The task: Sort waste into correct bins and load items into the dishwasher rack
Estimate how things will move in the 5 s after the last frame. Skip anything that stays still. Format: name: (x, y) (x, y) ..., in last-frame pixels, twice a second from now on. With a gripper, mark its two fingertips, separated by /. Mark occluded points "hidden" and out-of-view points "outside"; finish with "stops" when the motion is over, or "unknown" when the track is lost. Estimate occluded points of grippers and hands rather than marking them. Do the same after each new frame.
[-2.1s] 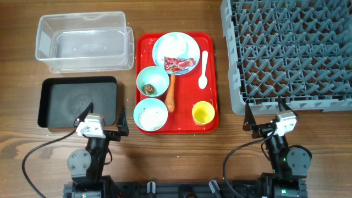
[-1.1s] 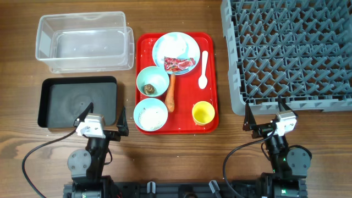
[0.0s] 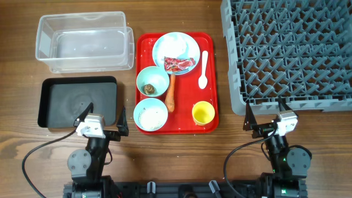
red wrapper: (179, 64) (179, 64) (180, 64) (180, 64) (180, 64) (180, 64) (180, 65) (170, 47) (157, 24) (111, 19) (112, 32)
robot's left gripper: (93, 103)/(122, 106) (95, 100)/(125, 106) (79, 89)/(115, 95) (116, 64)/(143, 67) (147, 57)/(171, 67) (154, 34)/(177, 44) (162, 49)/(183, 59) (172, 57)/(176, 59) (173, 50)/(173, 50) (103, 18)/(103, 18) (86, 36)/(112, 33)
robot's right gripper: (248, 103)/(278, 98) (256, 98)/(292, 91) (255, 82)/(293, 63) (248, 59)/(278, 41) (243, 52)/(269, 41) (242, 59)/(267, 49) (241, 60)/(267, 50) stops

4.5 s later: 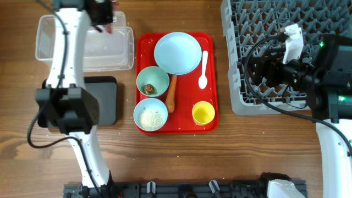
red wrapper: (111, 19) (112, 32) (113, 46) (113, 46) (113, 46) (113, 46) (113, 46) hidden (113, 46) stops
green bowl: (153, 81) (153, 81) (153, 81) (153, 81) (153, 81) (151, 81) (150, 77) (114, 82) (113, 94) (100, 87) (123, 70)
brown food scrap: (149, 89) (149, 89) (149, 89) (149, 89) (149, 89) (147, 88) (146, 83) (112, 86) hidden (81, 113) (67, 118)
robot's left gripper: (103, 18)/(103, 18) (86, 36)/(112, 33) (118, 43)/(140, 43) (157, 75)/(176, 76) (164, 84)/(173, 84) (167, 85)/(167, 85) (165, 75)/(165, 75) (128, 76)/(128, 76) (115, 87)/(115, 87) (98, 79)/(98, 78) (127, 64)/(127, 64)

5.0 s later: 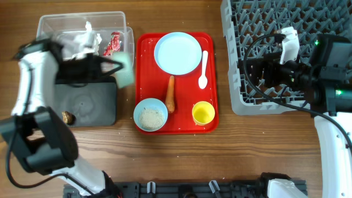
green bowl: (123, 70) (136, 75) (150, 81) hidden (152, 80) (152, 80) (152, 79) hidden (152, 78) stops
light blue bowl: (151, 114) (151, 114) (151, 114) (151, 114) (150, 115) (150, 113) (146, 107) (128, 91) (95, 92) (84, 87) (81, 84)
white rice: (151, 118) (151, 118) (151, 118) (151, 118) (151, 118) (150, 117) (146, 111) (127, 95) (92, 99) (83, 108) (82, 108)
robot's left gripper: (127, 64)/(127, 64) (163, 69)/(163, 69) (157, 76)/(169, 79) (159, 96)/(176, 101) (154, 115)/(169, 120) (162, 117)/(167, 119) (163, 116)/(163, 116) (137, 85)/(137, 85) (103, 86)/(103, 86) (83, 82)/(83, 82) (79, 76)/(79, 76)

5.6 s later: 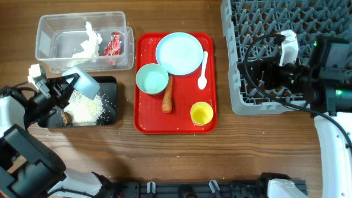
light blue bowl: (81, 83) (106, 93) (131, 103) (150, 111) stops
yellow cup: (202, 113) (202, 113) (202, 113) (202, 113) (202, 113) (202, 113) (201, 112) (203, 110) (199, 84) (196, 59) (197, 52)
robot's left gripper: (78, 75)/(78, 75) (122, 82)/(122, 82) (157, 107)/(157, 107) (165, 116)/(168, 117) (159, 113)/(173, 117) (163, 88)/(183, 94) (180, 99)/(196, 107) (194, 102)/(195, 102) (194, 86)/(194, 86) (183, 51)/(183, 51) (187, 49)/(187, 49)
robot's right gripper: (239, 67)/(263, 61) (241, 66)/(265, 61) (241, 66)/(265, 61) (241, 66)/(265, 61) (241, 66)/(265, 61) (241, 66)/(265, 61) (241, 66)/(266, 62) (242, 66)/(266, 62) (240, 63)/(264, 59) (225, 56)/(235, 40) (203, 64)/(206, 47)

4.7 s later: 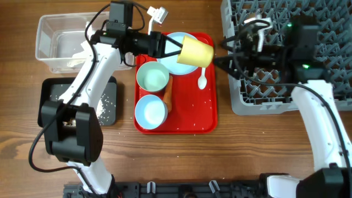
yellow cup: (196, 53) (198, 51) (201, 49) (208, 48) (233, 54) (257, 66) (264, 80) (254, 91) (250, 91) stops
robot's left gripper: (186, 50)/(186, 50) (188, 49)/(188, 49) (190, 49)/(190, 49) (191, 50)/(191, 50) (190, 48)/(191, 48) (180, 55)/(184, 54) (163, 64)/(170, 63) (159, 64)/(170, 63) (114, 38)/(129, 33) (79, 48)/(94, 38) (78, 49)/(94, 38)
robot's right gripper: (213, 61)/(219, 44) (201, 62)/(204, 49) (200, 61)/(202, 49) (216, 54)/(218, 46) (239, 51)/(246, 50) (269, 63)/(285, 68) (259, 79)/(276, 83) (249, 84)/(274, 88) (208, 63)/(233, 60) (160, 106)/(177, 96) (168, 100)/(170, 99)

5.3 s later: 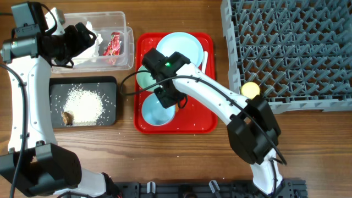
light blue bowl: (158, 109) (221, 32) (272, 1) (269, 3) (266, 7) (262, 10) (255, 18) (250, 24) (244, 29) stops
robot's right gripper: (173, 100)/(173, 100) (253, 23)/(254, 23) outside outside outside (268, 1)/(268, 1) (253, 8)/(262, 0) (248, 10)/outside (219, 12)/outside (167, 40)/(192, 29) (165, 74)/(179, 75)

